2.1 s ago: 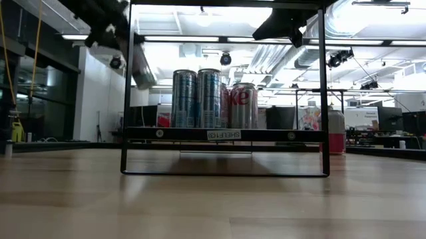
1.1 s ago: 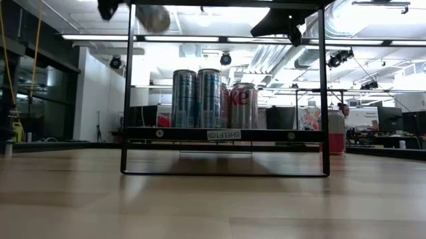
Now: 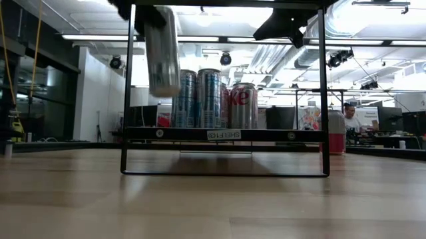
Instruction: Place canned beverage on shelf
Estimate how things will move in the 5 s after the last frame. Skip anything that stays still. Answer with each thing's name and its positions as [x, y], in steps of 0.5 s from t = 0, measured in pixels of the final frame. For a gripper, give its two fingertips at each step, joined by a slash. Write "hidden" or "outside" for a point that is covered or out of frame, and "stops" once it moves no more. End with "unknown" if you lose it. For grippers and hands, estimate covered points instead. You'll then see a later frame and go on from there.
tall silver can with palm tree print: [162, 52] [173, 81] [179, 88] [181, 89] stops
robot's left gripper: [170, 39]/[166, 29] [182, 63]/[178, 57] [187, 70]/[184, 66] [187, 72]/[181, 67] [193, 49]/[189, 41] [192, 38]/[199, 22] [203, 4]/outside [208, 3]/[208, 3] [197, 55]/[197, 55] [184, 81]/[184, 81] [184, 87]/[184, 87]
robot's right gripper: [255, 39]/[255, 39] [257, 34]/[257, 35] [257, 34]/[257, 34] [257, 34]/[257, 34] [257, 34]/[257, 34] [257, 34]/[257, 34] [258, 37]/[258, 37] [263, 45]/[263, 45] [265, 48]/[265, 48] [268, 52]/[268, 52] [268, 52]/[268, 52]

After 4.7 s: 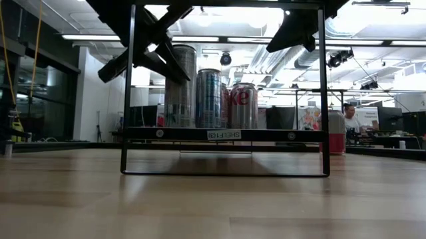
robot's left gripper: [182, 82]/[182, 82] [186, 81]/[186, 81] outside outside outside outside outside outside stops
robot's right gripper: [268, 52]/[268, 52] [268, 52]/[268, 52] [257, 33]/[257, 33] [250, 19]/[250, 20] [250, 20]/[250, 20] [250, 20]/[250, 20] [250, 20]/[250, 20] [250, 20]/[250, 20] [250, 20]/[250, 20] [250, 12]/[251, 18] outside/[263, 5]

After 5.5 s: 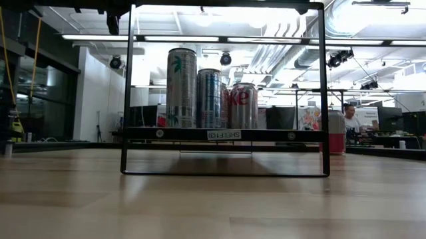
slim blue and silver can: hidden hidden hidden hidden hidden hidden hidden hidden hidden [283, 66] [263, 87]
robot's right gripper: outside/[263, 4] outside/[264, 2] outside/[268, 4] outside outside outside outside outside outside/[359, 5] [282, 51]/[284, 60] [266, 73]/[270, 79]

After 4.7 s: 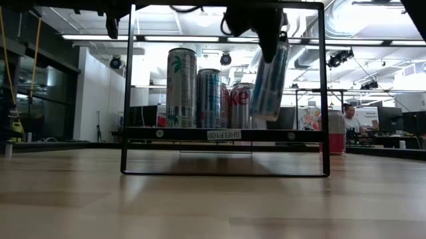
slim blue and silver can: [270, 80] [256, 92] [253, 94] [250, 95] [248, 97] stops
robot's right gripper: [270, 63]/[275, 71] [257, 72]/[263, 80] [248, 71]/[255, 80] [247, 72]/[253, 81] [238, 73]/[242, 80] [225, 44]/[228, 53] [270, 19]/[272, 33] outside/[290, 20] [301, 35]/[302, 41] [279, 84]/[279, 84] [263, 98]/[263, 98]

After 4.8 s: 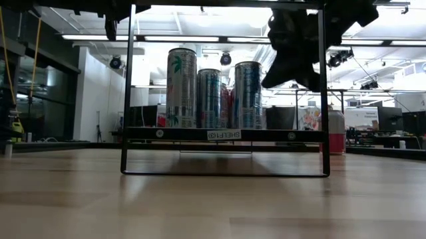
slim blue and silver can: [248, 99] [243, 100] [239, 100] [235, 101] stops
robot's left gripper: [152, 6]/[152, 6] [152, 6]/[152, 5] [152, 6]/[152, 6] [152, 6]/[152, 5] [152, 6]/[152, 6] [152, 7]/[152, 7] [152, 8]/[152, 8] [151, 8]/[151, 8] outside outside outside
robot's right gripper: [265, 88]/[265, 88] [257, 96]/[257, 96] [249, 93]/[249, 93] [241, 96]/[241, 96] [241, 97]/[241, 97] [250, 96]/[250, 96] [250, 99]/[250, 99] [258, 94]/[258, 94] [276, 31]/[276, 31] [270, 6]/[270, 6] [269, 6]/[269, 6]

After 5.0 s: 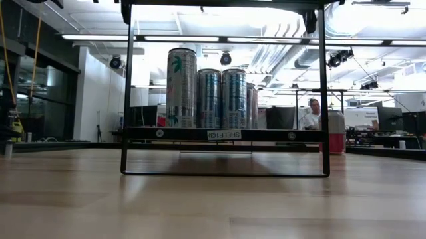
robot's left gripper: outside outside outside outside [163, 5]/[163, 5] stops
robot's right gripper: [269, 6]/[269, 6] [269, 6]/[269, 6] [270, 10]/[270, 11] [266, 30]/[276, 39] [304, 80]/[320, 76] [310, 85]/[328, 84] [308, 85]/[326, 85] [308, 86]/[333, 85] [317, 108]/[345, 105] [316, 111]/[344, 109] [315, 129]/[340, 125]

